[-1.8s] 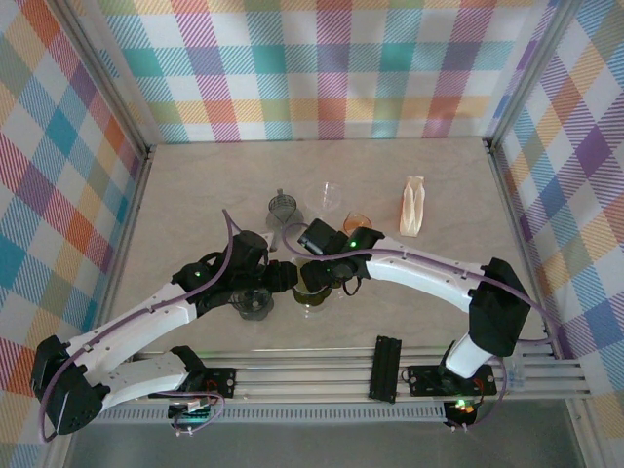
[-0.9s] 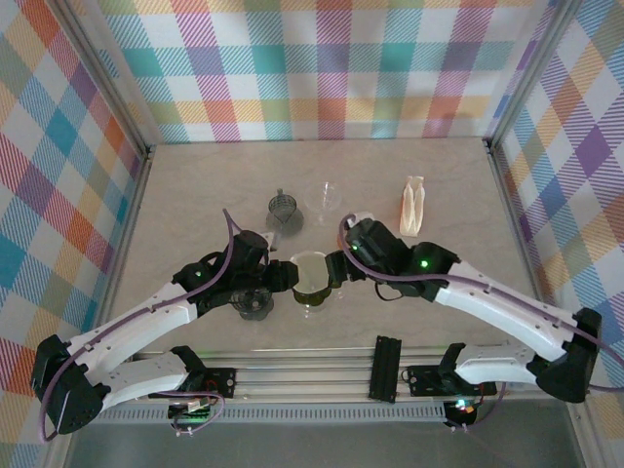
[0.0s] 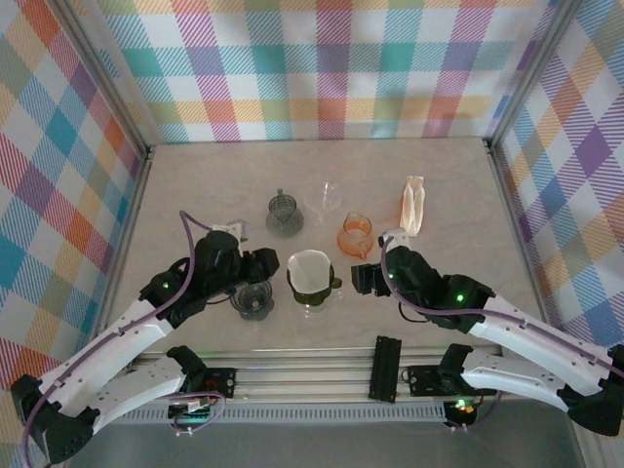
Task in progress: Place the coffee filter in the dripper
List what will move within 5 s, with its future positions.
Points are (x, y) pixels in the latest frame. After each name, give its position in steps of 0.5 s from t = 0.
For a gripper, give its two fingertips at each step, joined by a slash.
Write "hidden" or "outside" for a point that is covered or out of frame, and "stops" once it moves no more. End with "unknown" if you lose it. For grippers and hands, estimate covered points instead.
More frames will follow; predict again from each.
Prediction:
dark green dripper: (311, 279) (311, 279) (311, 279) (311, 279) (311, 279) (311, 279) (311, 279) (310, 278) (309, 277) (296, 264) (280, 243)
white paper coffee filter: (310, 271) (310, 271) (310, 271) (310, 271) (310, 271) (310, 271) (310, 271) (309, 270) (307, 268) (293, 254) (277, 233)
clear glass server: (313, 298) (313, 298) (313, 298) (313, 298) (313, 298) (313, 298) (313, 298) (312, 298) (311, 296) (299, 286) (284, 267)
grey glass carafe: (285, 214) (285, 214) (285, 214) (284, 216) (280, 220) (269, 224) (257, 237) (250, 244) (244, 246) (237, 251) (230, 255)
robot's left gripper: (259, 260)/(275, 257) (254, 241)/(270, 232) (261, 217)/(278, 207) (263, 216)/(271, 212) (262, 219)/(263, 219) (247, 221)/(248, 220) (234, 234)/(235, 233) (224, 243)/(226, 242) (222, 248)/(223, 247) (215, 253)/(217, 253) (208, 260)/(209, 259)
robot's right gripper: (357, 268)/(390, 261) (361, 278)/(392, 271) (364, 283)/(395, 276) (368, 288)/(399, 281) (368, 295)/(398, 288) (348, 316)/(374, 306) (340, 317)/(364, 308) (329, 318)/(352, 308) (325, 309)/(348, 300) (312, 297)/(336, 289) (298, 274)/(321, 269)

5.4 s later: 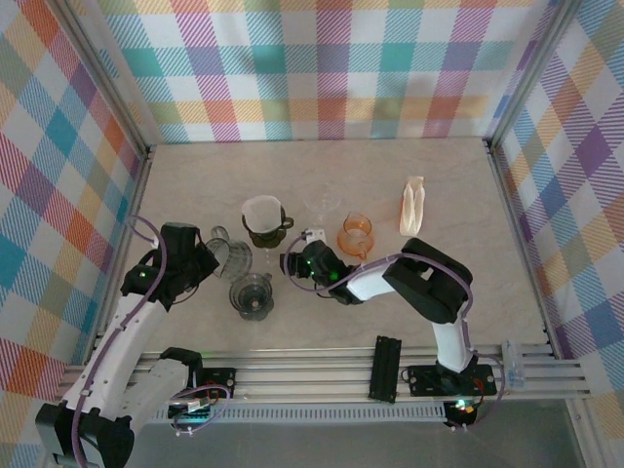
dark green dripper: (265, 223) (249, 210) stops
white paper coffee filter: (262, 214) (246, 200) stops
clear glass server: (271, 249) (256, 234) stops
grey glass carafe: (228, 257) (227, 259) (233, 259) (289, 273) (313, 288) (327, 297) stops
robot's left gripper: (206, 262)/(207, 261) (205, 263)/(206, 262) (211, 264)/(213, 263) (266, 267)/(268, 267) (309, 282)/(311, 282) (313, 284)/(314, 284) (302, 275)/(323, 278) (237, 254)/(275, 253) (201, 257)/(239, 252) (198, 259)/(236, 254) (214, 263)/(252, 263)
robot's right gripper: (285, 255)/(308, 251) (268, 241)/(291, 238) (289, 255)/(312, 252) (334, 250)/(361, 249) (376, 261)/(405, 264) (381, 268)/(410, 272) (367, 272)/(396, 272) (287, 265)/(311, 255) (264, 286)/(281, 277) (265, 289)/(270, 286) (273, 278)/(275, 277)

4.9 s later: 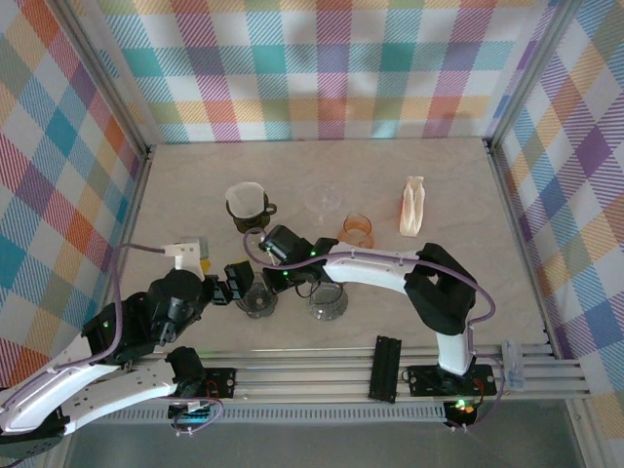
grey glass dripper: (255, 293) (278, 259) (304, 273) (321, 282) (323, 280) stops
robot's left gripper: (211, 262)/(248, 262) (215, 261)/(252, 261) (230, 266)/(268, 267) (231, 266)/(268, 267) (233, 265)/(270, 267) (234, 265)/(272, 267) (242, 266)/(279, 268) (248, 269)/(286, 270) (250, 264)/(288, 267) stops
robot's right gripper: (269, 281)/(271, 280) (294, 250)/(296, 249) (331, 266)/(333, 265) (340, 274)/(343, 273) (340, 272)/(343, 271) (341, 271)/(347, 270) (341, 265)/(366, 263) (387, 219)/(405, 224) (397, 199)/(409, 202) (400, 191)/(410, 193) (402, 194)/(411, 195)

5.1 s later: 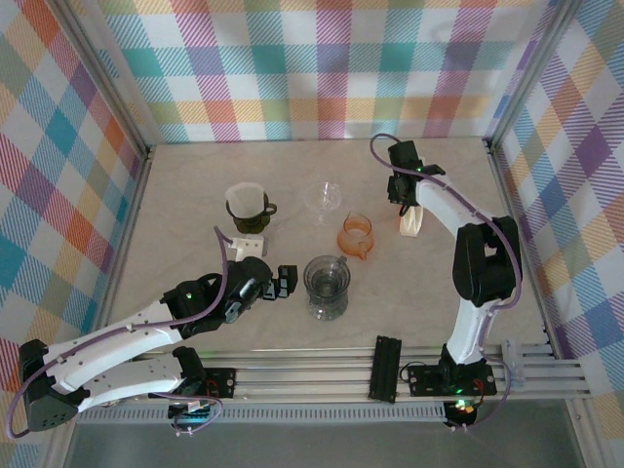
white paper coffee filter: (411, 206) (411, 206) (411, 206) (407, 208) (385, 224) (357, 270) (350, 270) (337, 271) (330, 272) stops
robot's left gripper: (252, 264)/(290, 268) (252, 264)/(290, 268) (252, 264)/(289, 268) (252, 264)/(289, 268) (251, 266)/(288, 270) (247, 268)/(284, 272) (248, 269)/(285, 273) (249, 270)/(285, 274) (250, 273)/(286, 277) (251, 274)/(287, 279) (283, 270)/(304, 272)
robot's right gripper: (403, 194)/(410, 195) (405, 194)/(410, 194) (410, 192)/(410, 192) (409, 194)/(409, 194) (390, 215)/(390, 215) (363, 263)/(364, 263) (342, 260)/(343, 260) (327, 261)/(328, 261) (321, 264)/(323, 263) (315, 263)/(338, 254) (338, 260)/(364, 255)

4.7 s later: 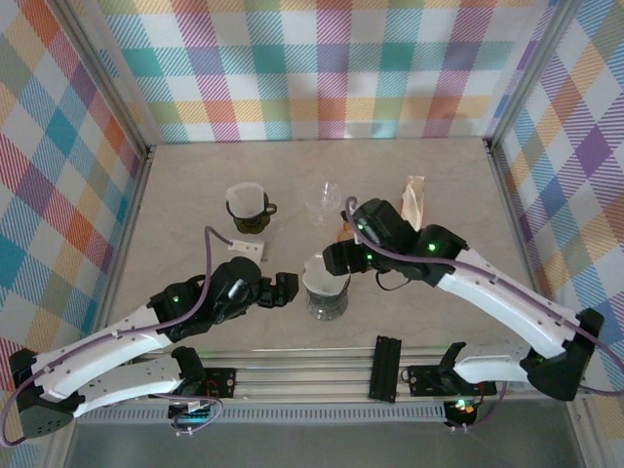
robot's left gripper: (262, 272)/(293, 277) (287, 268)/(310, 269) (291, 268)/(309, 267) (289, 272)/(307, 271) (287, 273)/(305, 271) (288, 273)/(304, 272) (288, 274)/(304, 273) (288, 274)/(306, 272) (293, 274)/(310, 272) stops
robot's right gripper: (328, 258)/(354, 250) (341, 266)/(367, 260) (343, 270)/(370, 266) (344, 275)/(371, 271) (332, 266)/(362, 258) (326, 272)/(358, 261) (325, 276)/(356, 264) (326, 279)/(356, 267) (324, 279)/(355, 268) (323, 279)/(354, 269) (326, 270)/(358, 261)

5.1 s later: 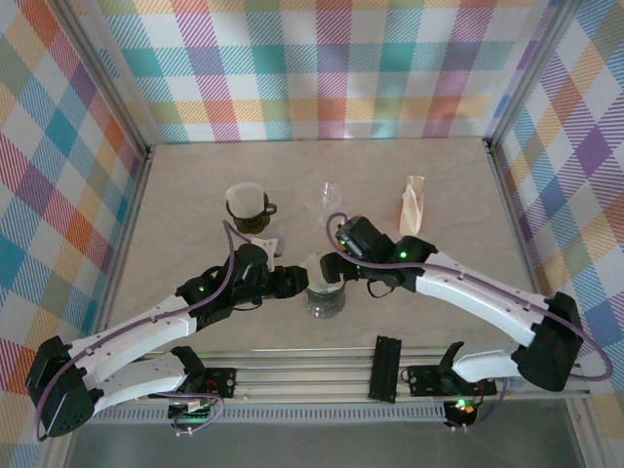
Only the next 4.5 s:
robot's right gripper: (329, 266)/(361, 257) (342, 273)/(374, 266) (330, 277)/(361, 268) (330, 286)/(360, 275) (329, 286)/(359, 275) (324, 267)/(356, 257) (323, 276)/(353, 264) (323, 278)/(353, 266) (326, 268)/(358, 257) (343, 269)/(375, 261)

